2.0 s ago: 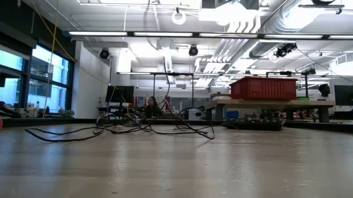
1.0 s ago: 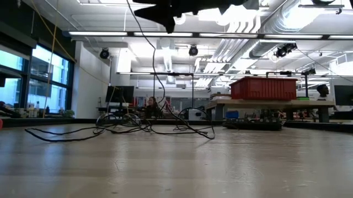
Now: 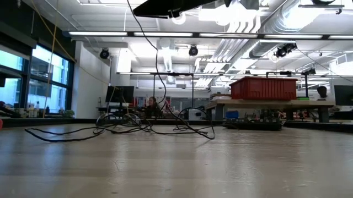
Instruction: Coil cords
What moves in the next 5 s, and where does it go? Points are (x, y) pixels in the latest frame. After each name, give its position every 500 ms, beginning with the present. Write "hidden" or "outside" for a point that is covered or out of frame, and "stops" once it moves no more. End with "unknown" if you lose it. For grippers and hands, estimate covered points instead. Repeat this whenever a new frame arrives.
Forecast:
black cord: (157, 113) (157, 113) (157, 113) (159, 113) (161, 113) (161, 112) (159, 109) (154, 105) (153, 101) (153, 98) (152, 98)

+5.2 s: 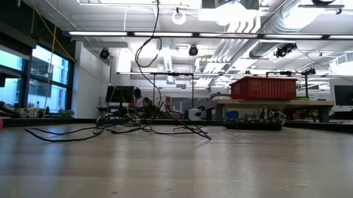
black cord: (152, 98) (149, 98) (151, 100) (153, 102) (154, 103) (153, 103) (150, 104) (146, 107) (142, 110) (139, 111) (143, 111)

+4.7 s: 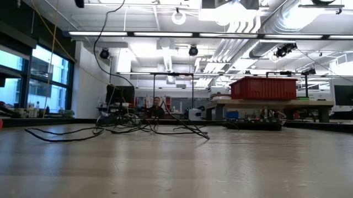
black cord: (138, 111) (146, 112) stops

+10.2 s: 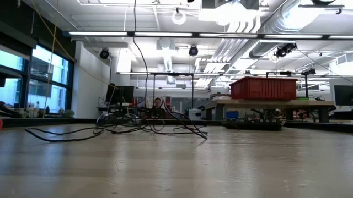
black cord: (145, 112) (145, 112) (145, 112) (145, 112) (145, 112) (145, 112) (141, 112) (137, 110) stops

